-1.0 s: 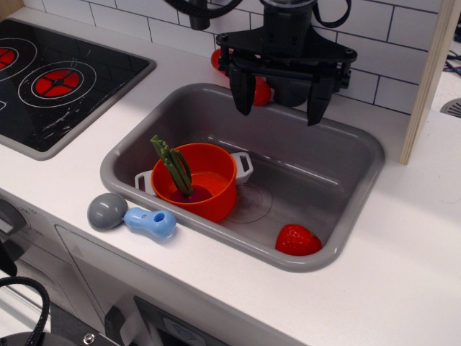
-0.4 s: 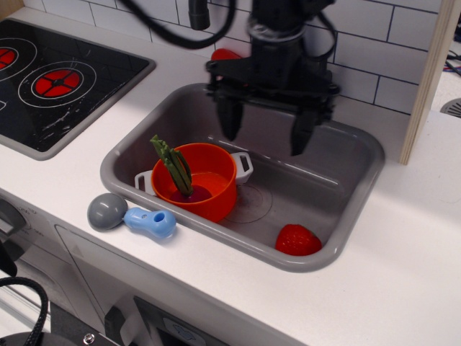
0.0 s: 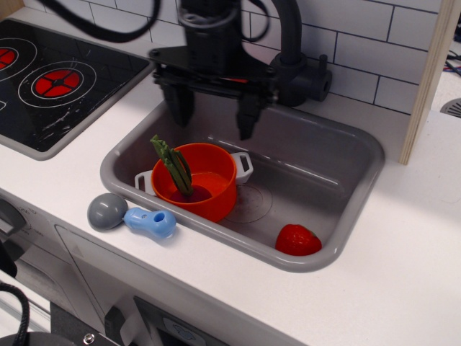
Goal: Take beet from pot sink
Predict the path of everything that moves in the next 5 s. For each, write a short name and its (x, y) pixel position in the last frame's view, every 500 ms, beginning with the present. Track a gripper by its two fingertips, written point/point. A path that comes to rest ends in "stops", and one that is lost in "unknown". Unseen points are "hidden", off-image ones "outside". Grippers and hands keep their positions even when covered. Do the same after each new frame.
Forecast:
purple toy beet with green stalk: (183, 182) (183, 182) (183, 182) (190, 183) (189, 179) (191, 138) (217, 125) (261, 157) (259, 177) (255, 190) (250, 213)
black robot gripper: (183, 126)/(245, 140) (144, 135)/(202, 146) (150, 164)/(205, 174) (165, 177)/(198, 185) (176, 174)/(190, 177) (176, 131)/(190, 133) (200, 109)/(216, 109) (251, 146)/(267, 146) (249, 172)/(264, 172) (243, 180)/(265, 182) (228, 182)/(277, 187)

